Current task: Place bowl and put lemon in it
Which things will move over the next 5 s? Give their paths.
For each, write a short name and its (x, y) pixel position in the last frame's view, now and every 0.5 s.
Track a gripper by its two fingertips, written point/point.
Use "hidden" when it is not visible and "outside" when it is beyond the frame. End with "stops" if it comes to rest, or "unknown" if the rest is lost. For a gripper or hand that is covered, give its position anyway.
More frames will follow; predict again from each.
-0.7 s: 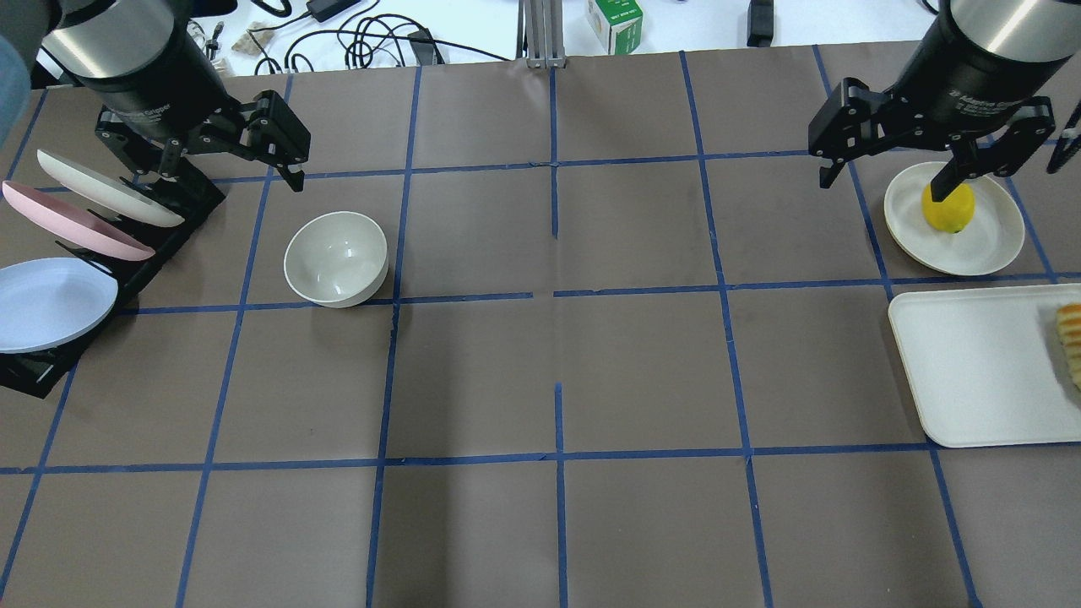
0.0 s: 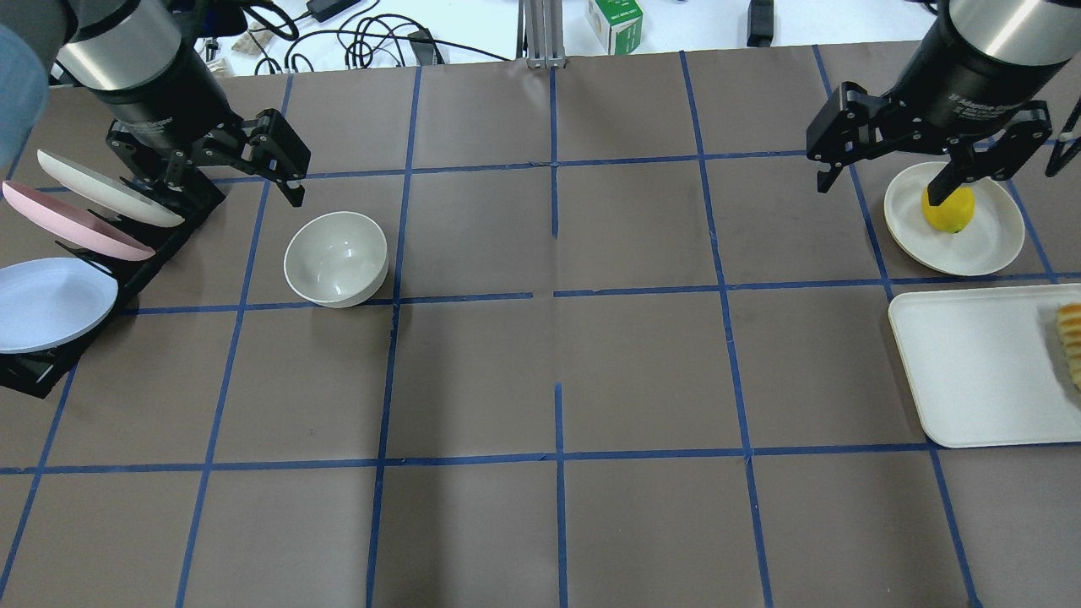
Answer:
white bowl: (336, 258) (336, 258) (336, 258) (336, 258) (342, 258) (344, 250) (417, 236) (494, 258) (547, 277) stops
yellow lemon: (948, 204) (948, 204) (948, 204) (948, 204) (948, 204) (949, 206) (962, 206) (949, 191) (927, 176) (822, 166) (676, 197)
robot's left gripper: (213, 201)/(297, 198) (220, 201)/(287, 198) (249, 235)/(306, 234) (280, 267)/(329, 265) (304, 273)/(318, 272) (307, 262)/(307, 262) (376, 252)/(376, 252) (483, 276)/(483, 276) (504, 290)/(504, 290) (431, 241)/(475, 229) (314, 207)/(387, 206)
robot's right gripper: (822, 185)/(924, 198) (845, 191)/(942, 201) (943, 170)/(1028, 166) (948, 173)/(1020, 167) (925, 188)/(990, 181) (918, 204)/(979, 198) (932, 209)/(973, 205) (941, 193)/(987, 190) (894, 177)/(941, 179) (811, 161)/(857, 167) (650, 189)/(696, 195)

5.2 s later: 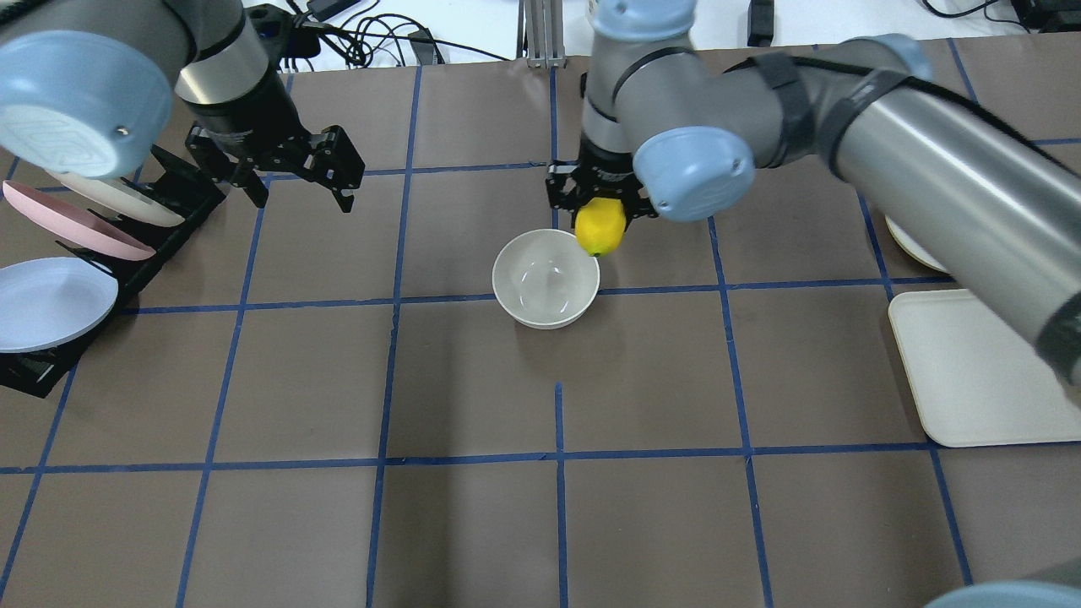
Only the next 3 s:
yellow lemon: (600, 225) (557, 259) (545, 274) stops
robot's left gripper: (269, 204)/(347, 207) (248, 203)/(331, 202) (241, 199)/(326, 194) (232, 195)/(317, 191) (227, 195)/(312, 191) (218, 192)/(305, 189) (212, 175)/(299, 172)
robot's right gripper: (577, 224)/(622, 229) (522, 266)/(563, 268) (525, 274)/(564, 275) (527, 270)/(574, 272) (535, 244)/(600, 247) (675, 167)/(751, 180) (789, 155)/(878, 171)

